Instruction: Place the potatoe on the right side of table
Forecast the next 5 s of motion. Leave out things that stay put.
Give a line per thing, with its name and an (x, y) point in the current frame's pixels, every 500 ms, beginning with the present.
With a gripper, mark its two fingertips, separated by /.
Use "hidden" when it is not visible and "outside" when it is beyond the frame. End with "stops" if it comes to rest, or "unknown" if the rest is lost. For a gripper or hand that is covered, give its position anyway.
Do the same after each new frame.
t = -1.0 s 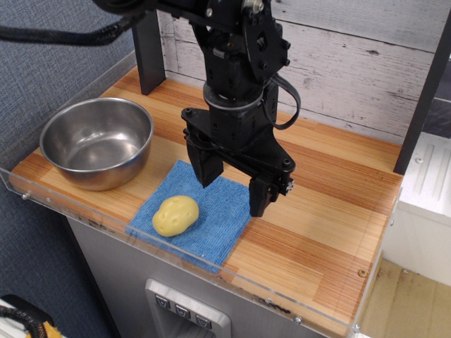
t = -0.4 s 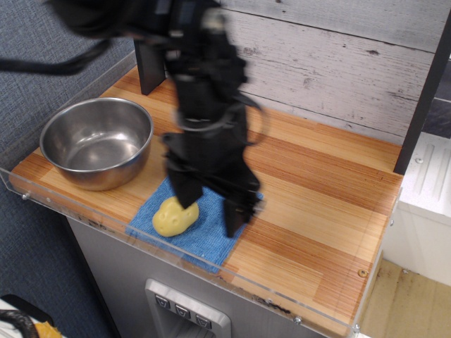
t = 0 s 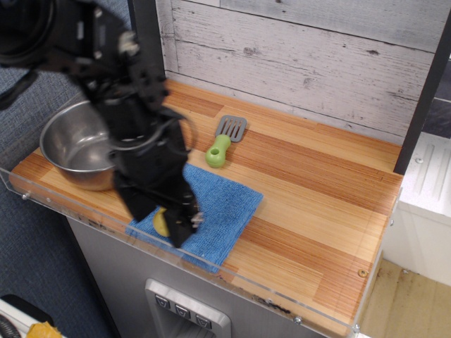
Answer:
yellow potato: (175, 215) (178, 217) (188, 224) (200, 212) (243, 187) (298, 166) (308, 159) (269, 192) (238, 197) (258, 143) (281, 149)
blue cloth: (195, 214) (195, 214) (197, 215) (199, 214) (199, 213) (236, 192) (247, 186) (204, 213) (180, 214) (187, 210) (187, 210)
grey spatula with green handle: (225, 141) (225, 141) (225, 141) (225, 141) (225, 141) (229, 131) (231, 127) (231, 127) hidden (231, 127) (231, 127)
black robot gripper: (140, 219)/(178, 246) (148, 227)/(184, 252) (170, 234)/(199, 254) (183, 223)/(213, 242) (226, 198)/(257, 217) (280, 177)/(313, 192) (290, 170)/(323, 185) (251, 201)/(283, 220) (220, 207)/(252, 223) (244, 157)/(277, 170) (265, 162)/(298, 175)

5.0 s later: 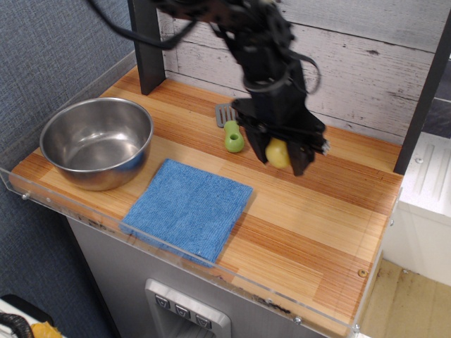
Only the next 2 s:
yellow potato: (281, 149) (291, 164) (292, 166) stops
black robot gripper: (265, 162)/(298, 175) (271, 175)/(309, 190) (249, 165)/(295, 184) (180, 179)/(229, 200) (209, 153)/(256, 165)

